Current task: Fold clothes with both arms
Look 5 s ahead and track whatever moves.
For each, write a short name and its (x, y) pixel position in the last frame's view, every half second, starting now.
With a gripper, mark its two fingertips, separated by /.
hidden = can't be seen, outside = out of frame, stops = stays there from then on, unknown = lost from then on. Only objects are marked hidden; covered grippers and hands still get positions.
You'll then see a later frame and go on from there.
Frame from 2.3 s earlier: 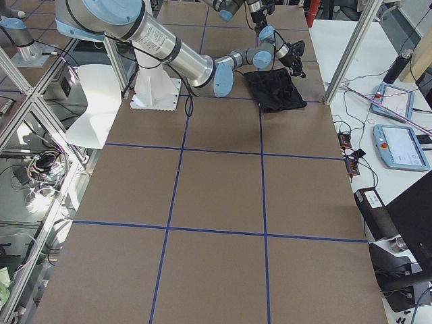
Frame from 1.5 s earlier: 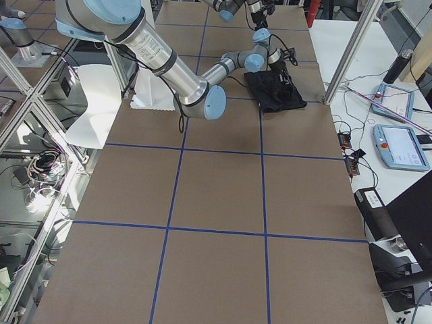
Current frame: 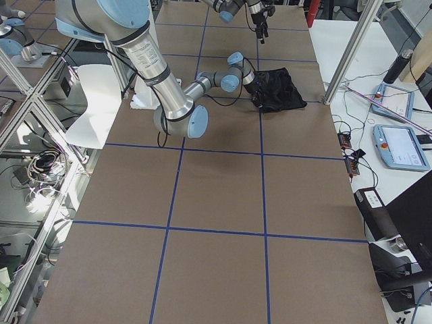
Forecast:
black cloth garment: (275, 90) (268, 93) (260, 96) (253, 99) (250, 101) (250, 101) (250, 101) (250, 101) (250, 101) (252, 102) (257, 103)
robot's right gripper: (265, 102)/(263, 109) (263, 106)/(263, 106) (244, 102)/(244, 103) (229, 104)/(229, 105) (229, 104)/(229, 106) (239, 92)/(241, 101) (241, 96)/(248, 102) (241, 101)/(244, 103) (253, 103)/(253, 103) (273, 105)/(273, 105) (279, 107)/(280, 109)

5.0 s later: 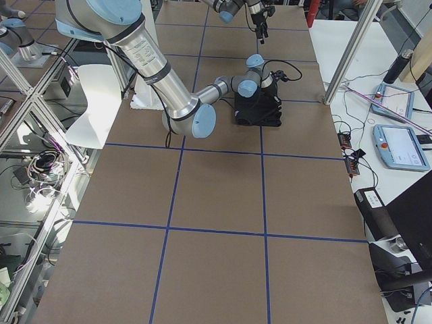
robot's left gripper: (266, 38)/(263, 44) (267, 33)/(263, 40) (272, 10)/(267, 18) outside outside outside outside stops
robot's right gripper: (278, 108)/(280, 109) (281, 103)/(287, 112) (268, 108)/(273, 121) (249, 147)/(256, 163) (217, 195)/(221, 217) (199, 215)/(200, 239) (203, 216)/(205, 240) (204, 213)/(206, 237) (205, 210)/(207, 234) stops

